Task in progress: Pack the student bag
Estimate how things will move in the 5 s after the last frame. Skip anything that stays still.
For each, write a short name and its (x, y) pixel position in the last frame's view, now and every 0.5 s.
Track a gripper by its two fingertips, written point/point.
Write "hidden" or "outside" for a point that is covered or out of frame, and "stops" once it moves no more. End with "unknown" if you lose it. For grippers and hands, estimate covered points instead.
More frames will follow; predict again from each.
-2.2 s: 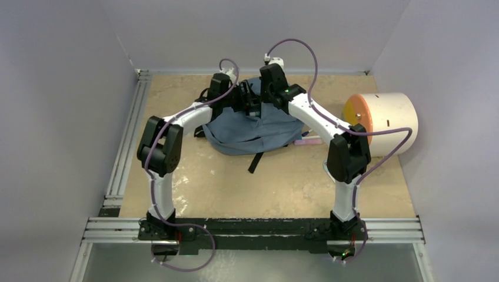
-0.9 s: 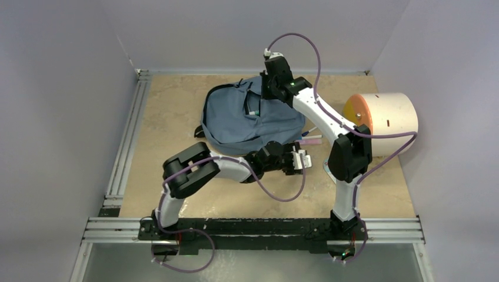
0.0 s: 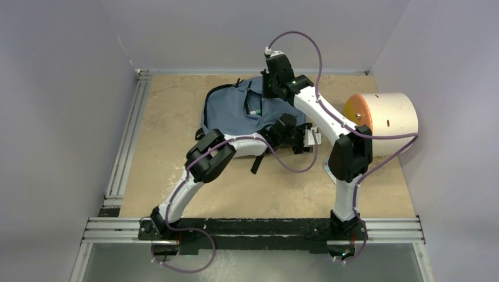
pink highlighter: (309, 142) hidden hidden hidden hidden hidden hidden (243, 130) (239, 104) (244, 112) (251, 108)
robot's left gripper: (312, 135)/(312, 149) (311, 138)/(312, 151) (308, 143)/(309, 154) (303, 152)/(304, 162) (306, 150)/(308, 161) (302, 164)/(303, 169) (271, 183)/(274, 187) (234, 130)/(239, 131) (241, 103)/(245, 103) (244, 109)/(248, 109) (255, 101)/(259, 101)

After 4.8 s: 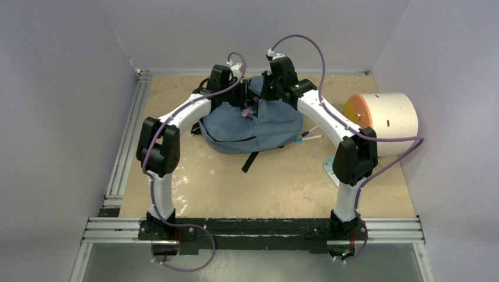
robot's left gripper: (251, 103)/(255, 104) (259, 96)/(263, 95) (264, 108)/(270, 105) (247, 104)/(257, 101) (244, 153)/(254, 155) (276, 172)/(285, 179) (304, 161)/(307, 172) (313, 137)/(316, 148) (316, 132)/(319, 142) (314, 136)/(316, 144) (310, 152)/(311, 154)

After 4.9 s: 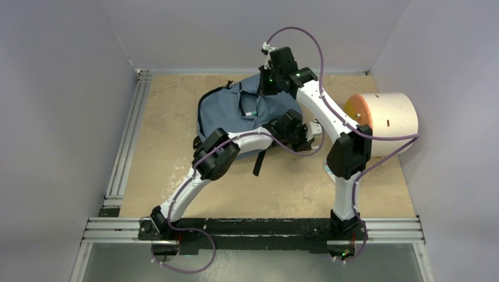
white marker with light blue cap: hidden hidden (273, 163) (264, 145) (254, 128) (250, 114) (252, 114) stops
robot's left gripper: (310, 148)/(311, 151) (294, 181)/(295, 183) (274, 160)/(275, 162) (240, 126)/(243, 125) (244, 111)/(246, 110) (252, 106)/(254, 105) (265, 105)/(270, 101) (243, 113)/(255, 109) (263, 164)/(273, 174) (312, 155)/(317, 168) (312, 134)/(318, 146)

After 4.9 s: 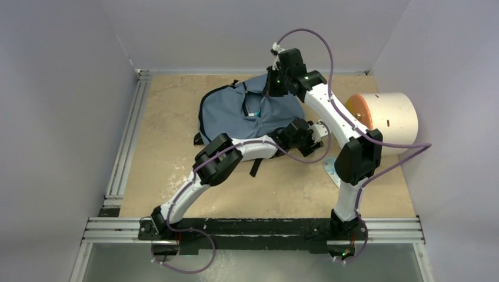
blue backpack: (250, 117) (248, 117) (245, 119) (245, 119) (246, 119) (247, 120) (249, 122) (249, 134) stops
white marker with light blue cap: (255, 112) (255, 109) (254, 108) (254, 108) (253, 108) (255, 110) (257, 115) (252, 123) (252, 126) stops
white pen with dark blue cap: hidden hidden hidden hidden (313, 143) hidden (270, 171) (244, 136) (243, 123) (248, 125) hidden
green and white glue stick: (253, 115) (252, 113) (253, 114) (252, 114) (252, 115) (255, 115) (258, 119) (252, 129) (250, 132) stops
robot's left gripper: (311, 137)/(317, 149) (312, 126)/(319, 138) (308, 122)/(315, 133) (311, 133)/(315, 140) (310, 145)/(311, 146) (286, 196)/(287, 198) (268, 170)/(269, 171) (242, 141)/(244, 140) (243, 124)/(244, 123) (256, 117)/(260, 117) (246, 119)/(257, 118)
robot's right gripper: (263, 93)/(263, 93) (258, 89)/(258, 89) (258, 89)/(258, 89) (257, 90)/(257, 90) (256, 91)/(256, 91) (261, 91)/(261, 91) (266, 99)/(266, 99) (257, 107)/(257, 107) (258, 111)/(258, 111) stops

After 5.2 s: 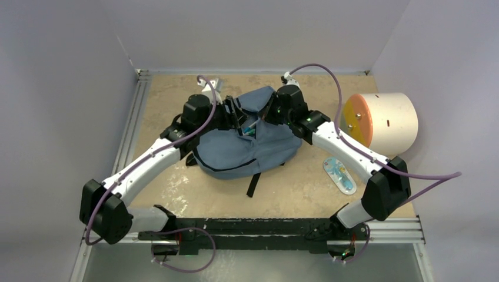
robot's left gripper: (236, 117)/(248, 117) (229, 133)/(238, 133) (231, 127)/(235, 127) (238, 132)/(240, 131) (239, 129)/(239, 129) (239, 114)/(240, 114) (238, 116)/(239, 116) (236, 123)/(237, 123) stops
robot's right gripper: (259, 113)/(259, 113) (258, 114)/(258, 114) (259, 115)/(259, 115) (259, 115)/(259, 115) (256, 119)/(257, 119) (247, 118)/(251, 118) (245, 99)/(252, 99) (236, 93)/(242, 93) (231, 98)/(237, 98) (234, 101)/(234, 101) (237, 95)/(237, 95)

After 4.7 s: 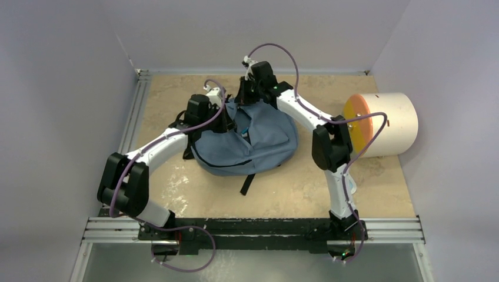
robot's left gripper: (235, 125)/(236, 125) (236, 126)/(237, 126) (224, 110)/(230, 109) (224, 108)/(230, 102) (229, 110)/(234, 103) (236, 106)/(240, 98) (241, 104)/(241, 104) (241, 105)/(242, 104) (240, 107)/(240, 107) (235, 110)/(236, 109) (235, 114)/(235, 113)
robot's right gripper: (236, 101)/(236, 101) (238, 100)/(238, 100) (238, 103)/(238, 103) (239, 102)/(239, 102) (239, 104)/(239, 104) (240, 104)/(240, 104) (242, 105)/(242, 105) (249, 113)/(249, 113) (251, 128)/(251, 128) (257, 146)/(257, 146) (262, 155)/(262, 155)

